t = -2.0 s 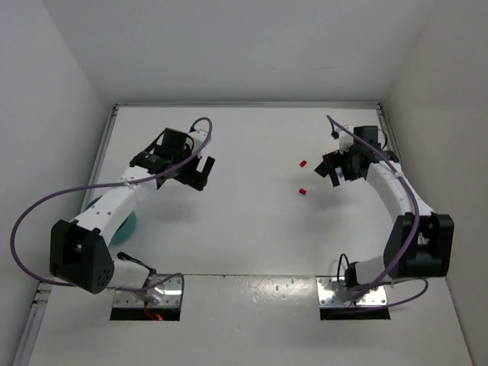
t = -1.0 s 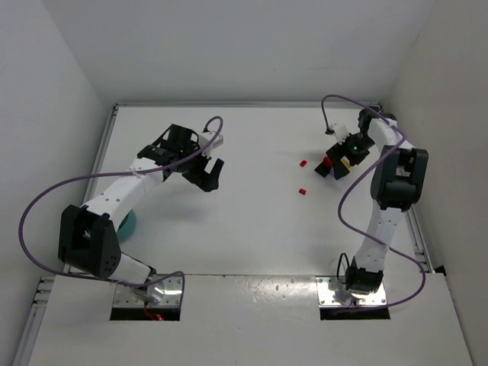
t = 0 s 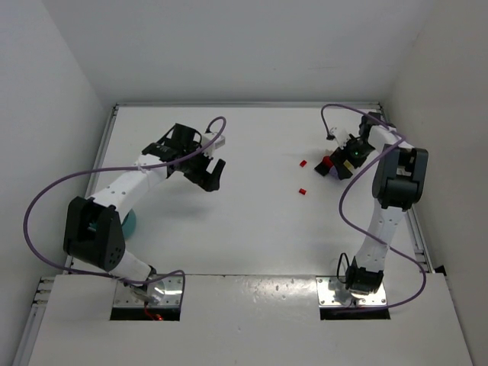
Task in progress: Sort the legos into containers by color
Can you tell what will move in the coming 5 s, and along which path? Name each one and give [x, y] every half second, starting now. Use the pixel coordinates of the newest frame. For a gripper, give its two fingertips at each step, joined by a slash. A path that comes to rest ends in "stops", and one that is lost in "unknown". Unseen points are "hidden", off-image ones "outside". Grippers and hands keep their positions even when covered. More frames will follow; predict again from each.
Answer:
yellow lego brick: [340, 161] [338, 158] [334, 167] [328, 159] [308, 153] [296, 152] [292, 154] [292, 154] [292, 165] [280, 185] [292, 197]
large red lego piece: [329, 162] [327, 160] [325, 169] [317, 161] [296, 153] [285, 153] [281, 155] [282, 155] [284, 162] [272, 176] [286, 187]
purple lego brick: [335, 173] [333, 170] [330, 180] [319, 173] [295, 166] [284, 167] [279, 169] [280, 168] [278, 175] [265, 188] [276, 197]
purple lego brick: [340, 172] [338, 169] [334, 179] [324, 171] [299, 165] [288, 164] [284, 166] [284, 166] [282, 174] [269, 189] [280, 200]
black square lego: [323, 169] [321, 167] [315, 177] [313, 180] [313, 180] [313, 180] [313, 180] [313, 180] hidden hidden hidden
robot's left gripper: [201, 174]/[219, 187] [201, 175]/[219, 188] [203, 180]/[221, 191] [223, 179]/[238, 183] [263, 165]/[276, 167] [272, 167]/[284, 166] [278, 172]/[285, 169] [280, 173]/[284, 170] [273, 176]/[276, 175] [262, 189]/[265, 189] [273, 199]/[275, 199]
robot's right gripper: [341, 178]/[353, 163] [339, 176]/[347, 165] [337, 183]/[344, 174] [326, 177]/[335, 169] [298, 174]/[309, 169] [287, 174]/[298, 169] [283, 176]/[295, 171] [283, 176]/[295, 171] [278, 201]/[292, 190] [285, 198]/[295, 197] [289, 195]/[288, 197]

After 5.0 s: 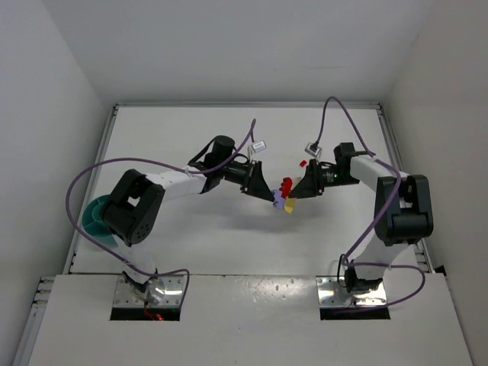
yellow lego brick: [292, 197] [296, 203] [301, 202] [306, 201] [309, 200] [310, 198] [310, 198] [310, 198] [309, 198] [304, 198] [303, 199]
large red lego piece: [286, 187] [291, 190] [296, 189] [301, 188] [303, 188] [304, 186] [304, 187] [304, 187] [304, 187] [299, 185] [298, 185]
purple lego brick: [276, 197] [264, 192] [227, 171] [196, 153] hidden hidden hidden hidden [124, 218] hidden hidden
purple lego brick: [281, 201] [285, 204] [290, 204] [295, 203] [298, 202] [298, 201] [298, 201] [298, 201] [298, 201] [293, 201] [291, 201]
robot's left gripper: [273, 199]/[275, 199] [275, 203]/[277, 203] [259, 192]/[261, 193] [175, 157]/[182, 159] [109, 197]/[119, 198] [109, 214]/[118, 216] [112, 222]/[120, 225] [109, 219]/[121, 223] [120, 186]/[132, 191] [222, 180]/[226, 185] [272, 191]/[274, 195]
robot's right gripper: [289, 195]/[288, 197] [290, 195]/[289, 196] [297, 191]/[296, 192] [303, 194]/[303, 193] [305, 191]/[308, 190] [305, 189]/[309, 189] [306, 190]/[309, 190] [306, 190]/[309, 190] [305, 190]/[308, 190] [301, 189]/[301, 188] [301, 189]/[300, 189]

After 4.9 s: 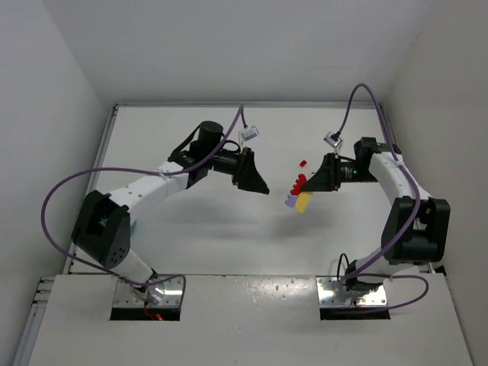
robot's left gripper: [267, 187]/[270, 192] [284, 193]/[286, 198] [289, 200]/[291, 204] [288, 200]/[291, 204] [291, 199]/[293, 203] [292, 201]/[294, 203] [273, 190]/[275, 192] [213, 168]/[219, 171] [132, 192]/[141, 196] [110, 204]/[119, 208] [112, 205]/[121, 209]

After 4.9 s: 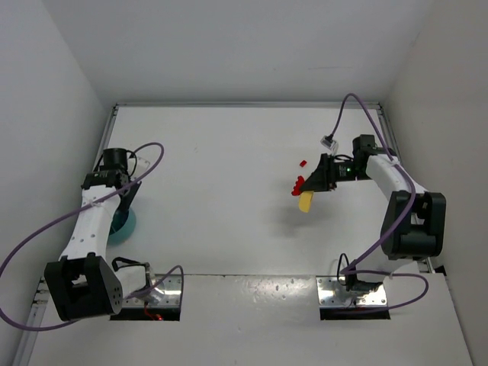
yellow lego brick: [306, 199] [306, 199] [306, 199] [306, 200] [307, 208] [303, 215] [297, 219] [294, 220] [293, 220] [292, 219] [296, 217]
large red lego piece: [298, 186] [298, 186] [298, 186] [297, 187] [299, 196] [293, 204] [287, 208] [283, 212] [279, 213] [275, 214] [243, 199]
robot's left gripper: [112, 204]/[121, 208] [114, 206]/[122, 210] [114, 207]/[124, 211] [120, 211]/[135, 217] [185, 173]/[194, 178] [248, 185]/[251, 191] [273, 195]/[277, 202] [280, 203]/[283, 211] [282, 206]/[283, 210] [275, 208]/[276, 212] [244, 198]/[247, 203]
robot's right gripper: [299, 189]/[301, 190] [299, 189]/[301, 190] [299, 189]/[301, 190] [299, 191]/[301, 191] [300, 199]/[301, 199] [295, 207]/[296, 205] [289, 213]/[288, 210] [285, 215]/[285, 212] [285, 214]/[285, 212] [284, 214]/[284, 211] [285, 210]/[287, 208]

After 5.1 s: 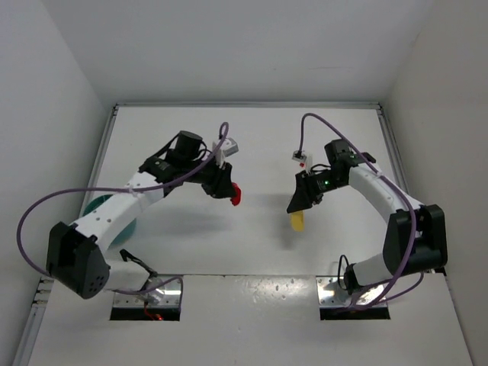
yellow lego brick: [297, 217] [310, 203] [308, 197] [304, 196] [304, 197] stops
large red lego piece: [235, 194] [174, 177] hidden hidden [96, 223] [99, 223] [106, 224] [118, 230] [113, 229] stops
robot's left gripper: [232, 189]/[236, 193] [152, 173]/[160, 175] [93, 185]/[104, 184] [72, 209]/[83, 206] [88, 220]/[97, 218] [92, 218]/[101, 216] [100, 215]/[109, 216] [116, 224]/[122, 229] [113, 221]/[117, 228] stops
robot's right gripper: [288, 210]/[291, 207] [302, 197]/[309, 194] [299, 192]/[306, 190] [296, 191]/[302, 190] [295, 193]/[301, 191] stops

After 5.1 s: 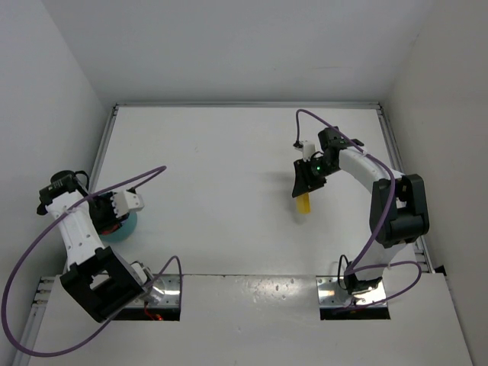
yellow lego brick: [303, 200] [303, 201] [303, 201] [314, 203] [327, 210] stops
robot's left gripper: [110, 220]/[112, 228] [107, 217]/[109, 225] [107, 211]/[111, 228] [123, 153]/[139, 169] [235, 154]/[247, 168] [279, 169]/[284, 179] [300, 183]/[302, 194] [305, 183]/[307, 195] [301, 189]/[303, 199] [306, 190]/[307, 197] [299, 197]/[299, 199]
robot's right gripper: [293, 195]/[299, 194] [294, 196]/[299, 194] [294, 197]/[300, 195] [305, 198]/[312, 196] [320, 206]/[328, 204] [318, 200]/[336, 200] [328, 190]/[346, 193] [331, 188]/[347, 193] [330, 187]/[345, 193] stops

